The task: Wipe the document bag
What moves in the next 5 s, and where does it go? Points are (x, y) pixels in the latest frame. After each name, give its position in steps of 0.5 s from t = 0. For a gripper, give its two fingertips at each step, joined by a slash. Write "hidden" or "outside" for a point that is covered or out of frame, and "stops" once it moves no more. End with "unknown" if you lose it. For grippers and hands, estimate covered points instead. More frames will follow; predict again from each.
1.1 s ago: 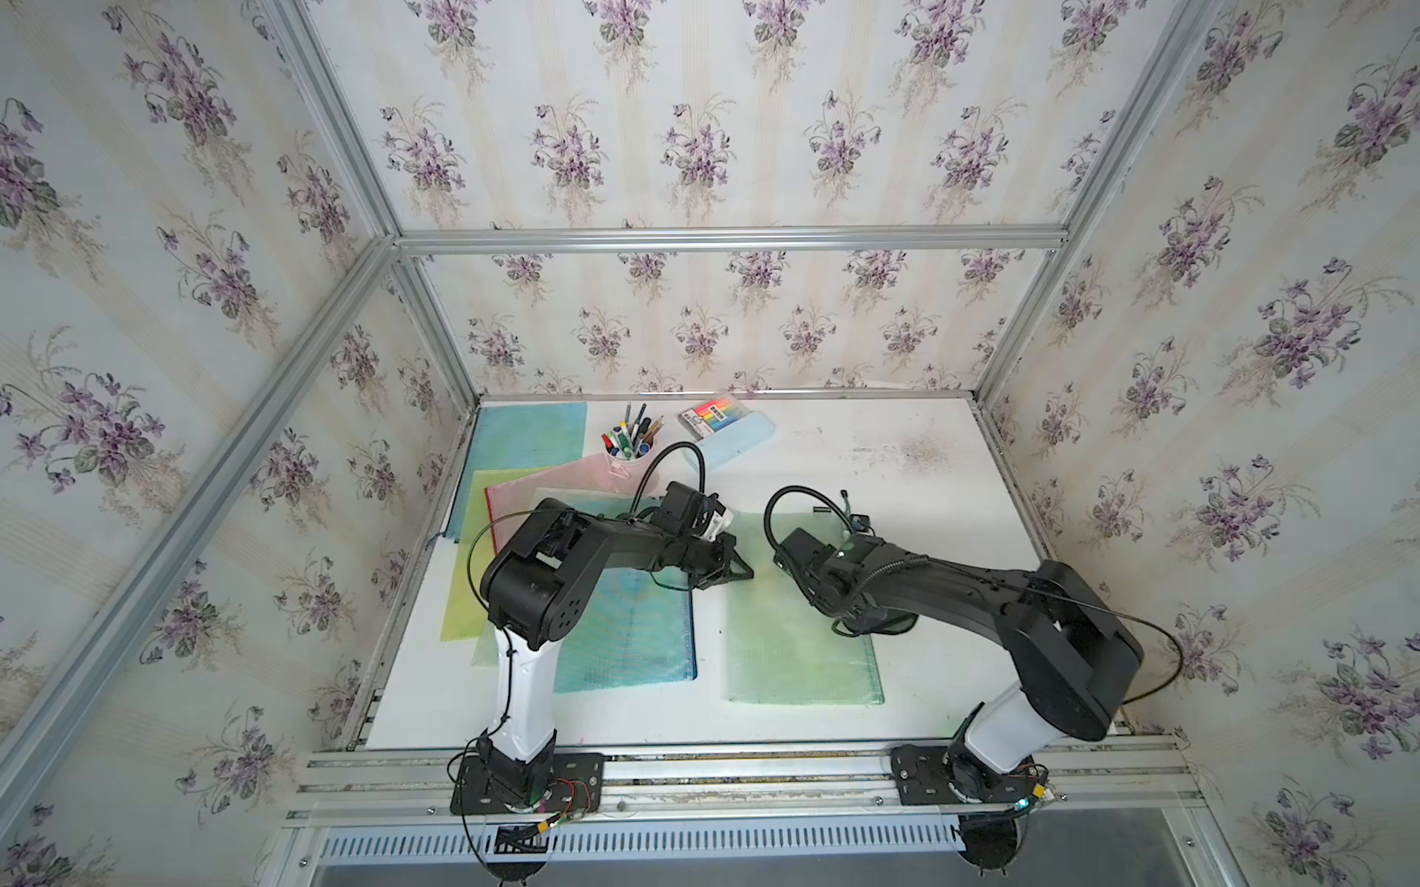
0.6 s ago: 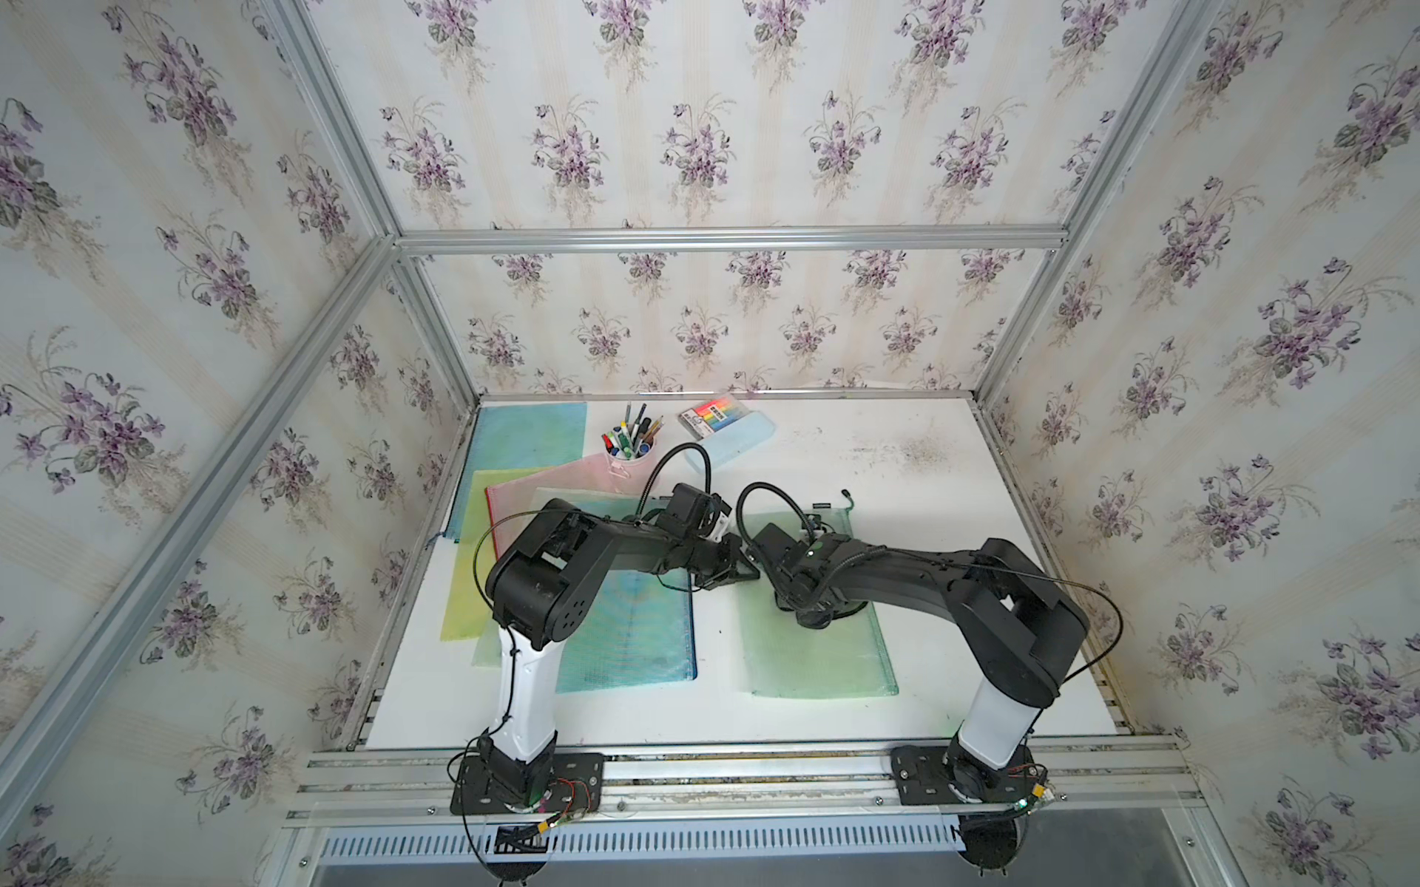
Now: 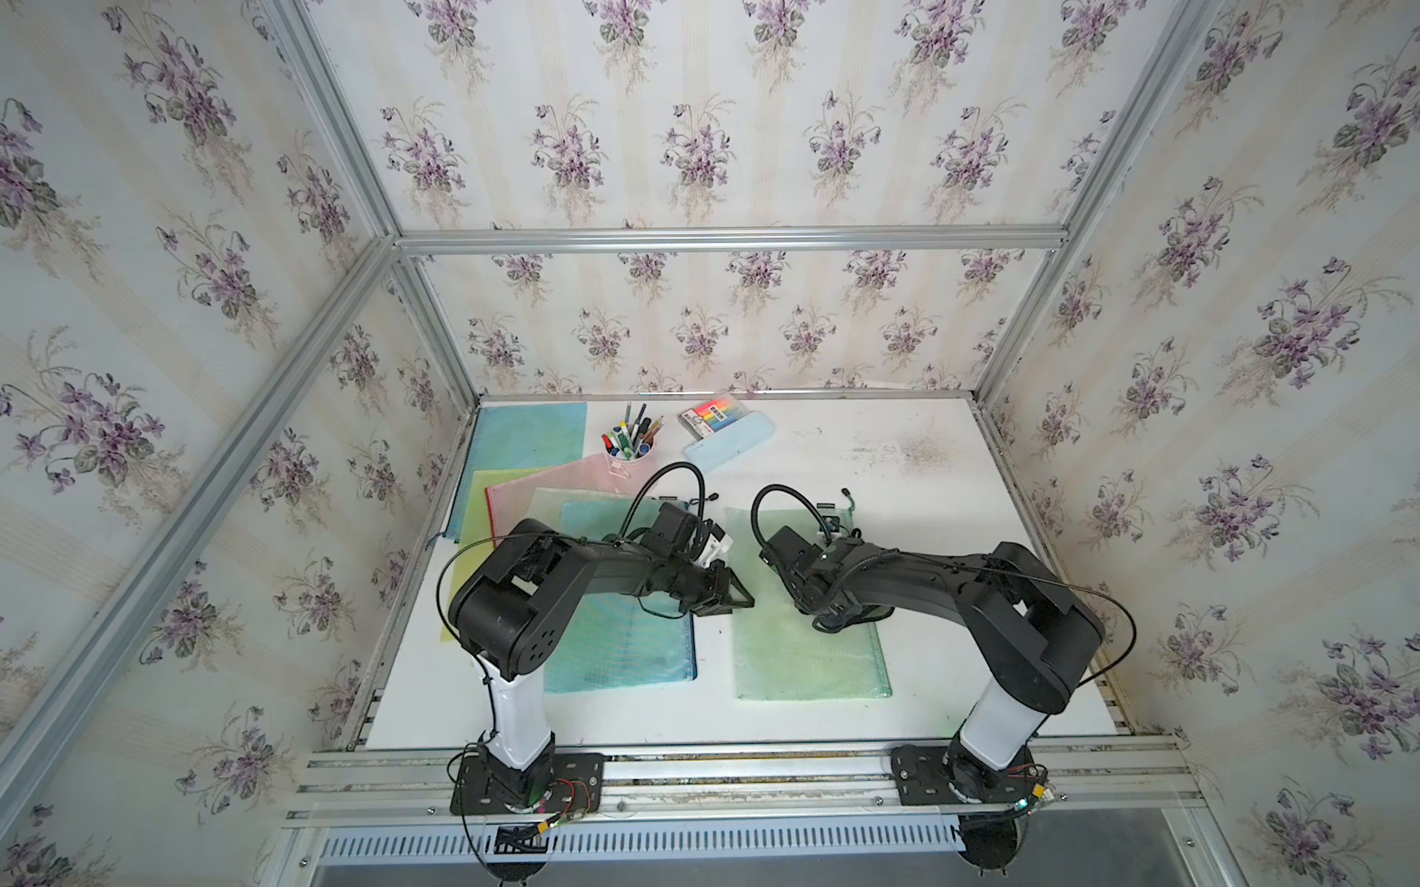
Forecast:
light green mesh document bag: (801, 603) (799, 605) (805, 592) (814, 597) (821, 601) (820, 597) (819, 583) (815, 573) (814, 572) (813, 572) (788, 567)
dark grey wiping cloth: (850, 610) (783, 628) (828, 574) (825, 567) (814, 559) (797, 549) (832, 528) (808, 566) (801, 620) (875, 638) (880, 624)
right gripper: (832, 616)/(841, 603) (774, 634)/(783, 621) (812, 581)/(823, 570) (813, 575)/(826, 565) (804, 568)/(817, 559) (785, 556)/(798, 547) (823, 535)/(836, 528) (797, 575)/(810, 566) (792, 627)/(803, 616) (861, 645)/(872, 633) (866, 631)/(878, 620)

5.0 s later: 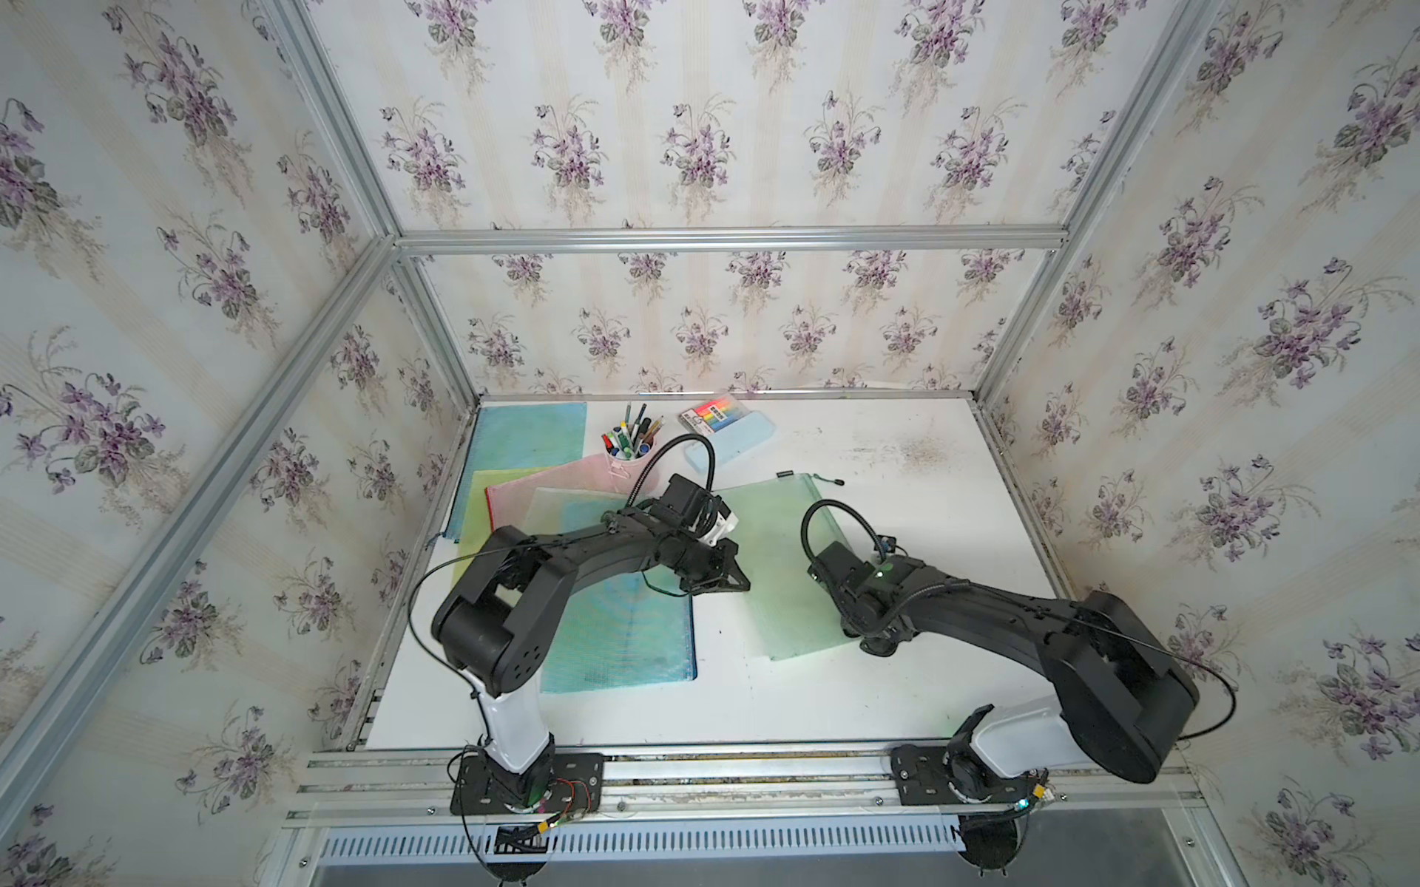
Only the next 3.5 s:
light green mesh document bag: (794, 565) (708, 594) (692, 592) (676, 589) stops
dark grey wiping cloth: (881, 628) (863, 574) (872, 548) (882, 523) (880, 511) stops
left gripper: (750, 588)/(748, 581) (652, 608)/(654, 597) (648, 584)/(649, 566) (643, 560)/(643, 536) (629, 550)/(629, 522) (603, 555)/(601, 526) stops
right gripper: (867, 634)/(879, 623) (852, 581)/(865, 572) (865, 554)/(878, 547) (878, 527)/(891, 522) (886, 526)/(895, 510) (889, 543)/(899, 517) stops

